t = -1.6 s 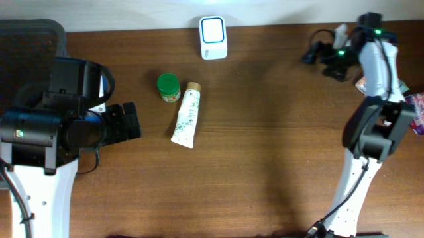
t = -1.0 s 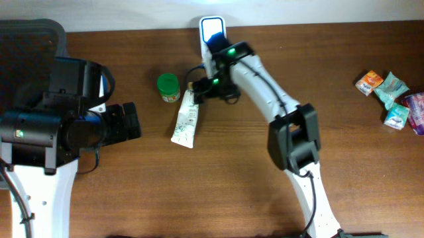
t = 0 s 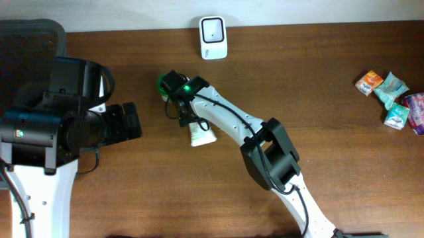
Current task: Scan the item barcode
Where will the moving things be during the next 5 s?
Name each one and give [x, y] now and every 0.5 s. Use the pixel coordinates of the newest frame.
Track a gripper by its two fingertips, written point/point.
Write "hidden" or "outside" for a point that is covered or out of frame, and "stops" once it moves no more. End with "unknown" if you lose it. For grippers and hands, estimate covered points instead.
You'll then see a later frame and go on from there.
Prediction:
white tube with gold cap: [197, 115] [204, 111] [211, 107] [213, 107] [219, 108] [251, 101] [249, 104] [247, 106] [247, 106] [249, 106] [244, 108]
robot's right gripper: [192, 119]/[215, 115] [201, 111]/[226, 98] [203, 110]/[225, 92] [208, 110]/[222, 98] [214, 110]/[222, 105] [242, 102]/[253, 103] [239, 99]/[258, 99] [220, 100]/[240, 95] [227, 102]/[246, 99] [240, 101]/[255, 99] [252, 100]/[252, 100]

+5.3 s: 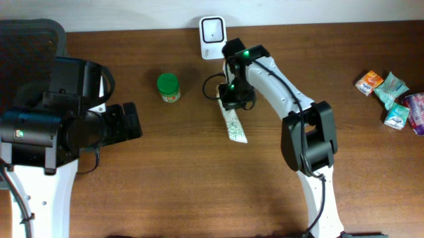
white tube with gold cap: [230, 114] [237, 117] [250, 118] [252, 118] [244, 106] [233, 91] [217, 93] [210, 93] [216, 87] stops
robot's right gripper: [227, 108]/[227, 108] [237, 108]/[245, 112] [236, 103]/[262, 104] [243, 116]/[269, 113] [253, 118]/[254, 118] [231, 94]/[231, 94] [220, 92]/[220, 92] [210, 97]/[210, 97] [216, 90]/[216, 90] stops

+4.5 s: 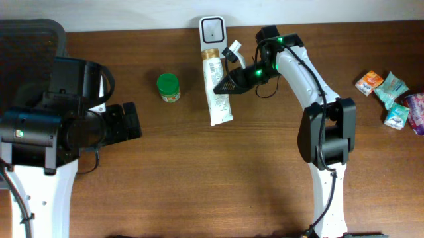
white tube with gold cap: [216, 87] [218, 88] [221, 89] [239, 96] [270, 103] [283, 108] [274, 112] [272, 112] [265, 113] [247, 106] [227, 68]
robot's right gripper: [216, 91]/[216, 91] [216, 91]/[216, 91] [220, 92]/[220, 92] [230, 95]/[230, 95] [276, 94]/[276, 94] [290, 114]/[294, 113] [230, 120]/[256, 108] [277, 100]/[300, 99] [263, 109]/[269, 109] [247, 112]/[248, 112] [221, 27]/[221, 27]

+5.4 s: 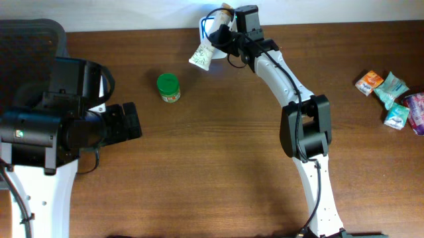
white tube with gold cap: [211, 38] [328, 64] [365, 100] [381, 115] stops
green-lidded jar: [169, 88] [169, 88] [169, 88] [169, 88] [169, 88] [169, 88] hidden hidden [174, 89] [195, 106] [202, 110]
crinkled teal pouch: [391, 89] [391, 89] [391, 85] [391, 81] stops
robot's right gripper: [211, 38]/[211, 38] [343, 64]/[343, 65] [383, 97]/[393, 109] [285, 48]/[308, 60] [158, 60]/[185, 48] [155, 73]/[181, 69] [164, 94]/[185, 91] [158, 84]/[182, 76] [164, 81]/[187, 78] [187, 102]/[204, 98] [189, 120]/[216, 110]

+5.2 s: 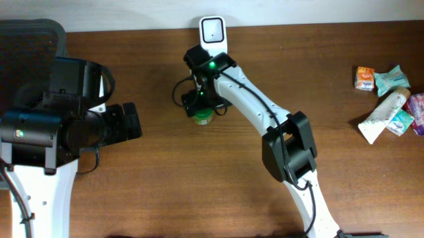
green-lidded jar: [202, 110] [204, 110] [206, 109] [212, 107] [220, 98] [220, 72] [223, 63] hidden [219, 7] hidden hidden
robot's right gripper: [189, 114]/[216, 106] [194, 108]/[219, 107] [193, 108]/[216, 110] [199, 108]/[216, 109] [211, 96]/[228, 99] [220, 54]/[227, 71] [220, 51]/[226, 68] [208, 23]/[222, 28] [210, 5]/[224, 7] [225, 16]/[240, 18] [338, 51]/[352, 58]

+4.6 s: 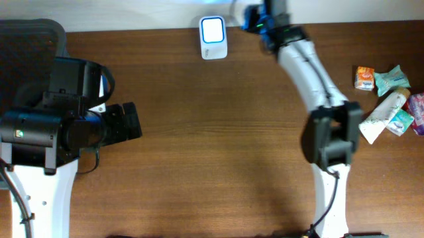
robot's right gripper: [249, 14]/[265, 16] [348, 61]/[362, 70] [360, 81]/[385, 98] [381, 64]/[413, 90] [313, 137]/[349, 151] [299, 133]/[334, 146] [291, 137]/[324, 141] [299, 150]/[330, 151] [303, 141]/[337, 138] [299, 144]/[333, 140] [305, 143]/[340, 142]

